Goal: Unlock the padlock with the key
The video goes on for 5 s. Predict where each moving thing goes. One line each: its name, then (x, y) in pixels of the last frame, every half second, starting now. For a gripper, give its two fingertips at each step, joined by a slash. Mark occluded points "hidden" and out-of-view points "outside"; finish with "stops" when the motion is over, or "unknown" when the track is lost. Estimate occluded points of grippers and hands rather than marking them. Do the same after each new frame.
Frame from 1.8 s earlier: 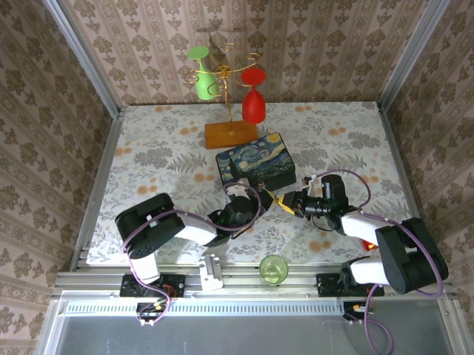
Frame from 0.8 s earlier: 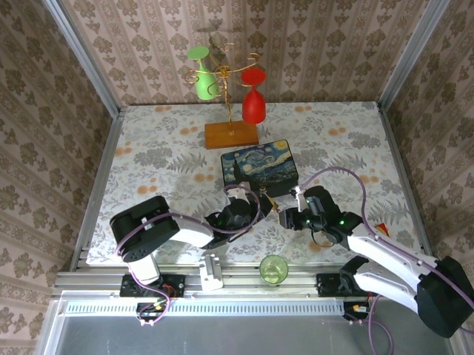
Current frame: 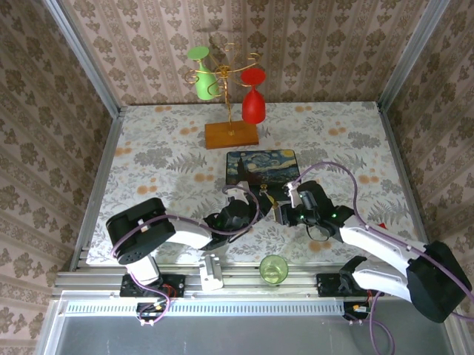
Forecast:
brass padlock: (270, 197) (269, 199) (268, 199) (267, 199) (267, 199) (265, 200) (266, 206) (267, 210) stops
small metal key: (276, 207) (275, 208) (274, 209) (273, 210) (273, 210) (272, 211) (273, 217) (272, 221) stops
robot's left gripper: (271, 199)/(272, 199) (270, 201)/(271, 200) (269, 202)/(270, 201) (268, 201)/(269, 200) (267, 200)/(268, 200) (265, 201)/(266, 200) (267, 207)/(268, 206) (263, 210)/(266, 209) (250, 215)/(254, 214) (256, 199)/(264, 199) (257, 204)/(263, 205)
robot's right gripper: (276, 212)/(282, 210) (279, 213)/(288, 210) (273, 215)/(280, 210) (272, 215)/(279, 211) (272, 212)/(275, 210) (271, 212)/(271, 212) (272, 220)/(272, 220) (272, 222)/(272, 222) stops

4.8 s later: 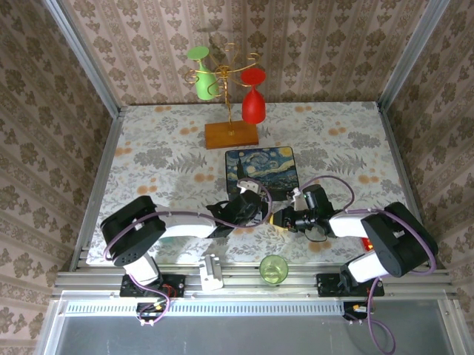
brass padlock: (268, 210) (267, 210) (267, 210) (267, 210) (267, 210) (267, 209) (269, 208) (270, 207) (268, 206) (273, 199) (290, 191)
small metal key: (272, 222) (269, 222) (268, 223) (268, 223) (268, 223) (267, 221) (268, 220) (267, 218) (261, 213) (264, 205) (283, 199)
robot's left gripper: (257, 204)/(265, 205) (255, 204)/(261, 205) (245, 205)/(250, 206) (250, 208)/(255, 209) (248, 208)/(253, 208) (246, 208)/(251, 209) (247, 166)/(254, 168) (258, 171)/(263, 173) (258, 173)/(261, 175) (257, 176)/(259, 177) (253, 176)/(255, 177)
robot's right gripper: (271, 221)/(275, 222) (276, 212)/(283, 214) (267, 207)/(274, 206) (265, 203)/(271, 203) (263, 204)/(267, 204) (265, 203)/(266, 203) (270, 200)/(271, 201) (272, 200)/(272, 200) (273, 198)/(273, 198) (283, 192)/(283, 192) (297, 187)/(297, 187)

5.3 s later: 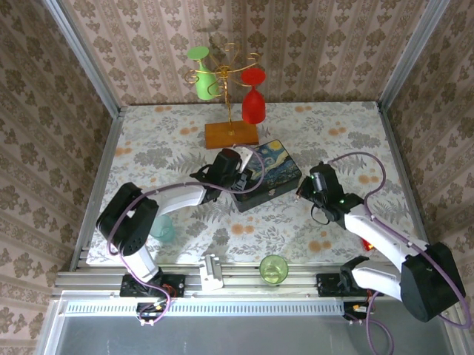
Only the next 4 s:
brass padlock: (302, 189) (310, 203) (319, 210) (312, 211) (308, 212) stops
small metal key: (297, 199) (310, 215) (321, 220) (314, 221) (311, 223) (312, 226) stops
robot's left gripper: (243, 168)/(249, 171) (230, 157)/(241, 161) (213, 184)/(223, 187) (211, 188)/(222, 191) (210, 192)/(221, 194) (207, 191)/(220, 194) (184, 185)/(207, 188) (141, 170)/(170, 170) (139, 174)/(165, 173)
robot's right gripper: (304, 184)/(305, 184) (311, 196)/(311, 196) (323, 203)/(323, 203) (308, 203)/(309, 203) (308, 210)/(309, 210) (308, 209)/(310, 209) (302, 199)/(316, 198) (322, 167)/(350, 171) (335, 171)/(362, 177)

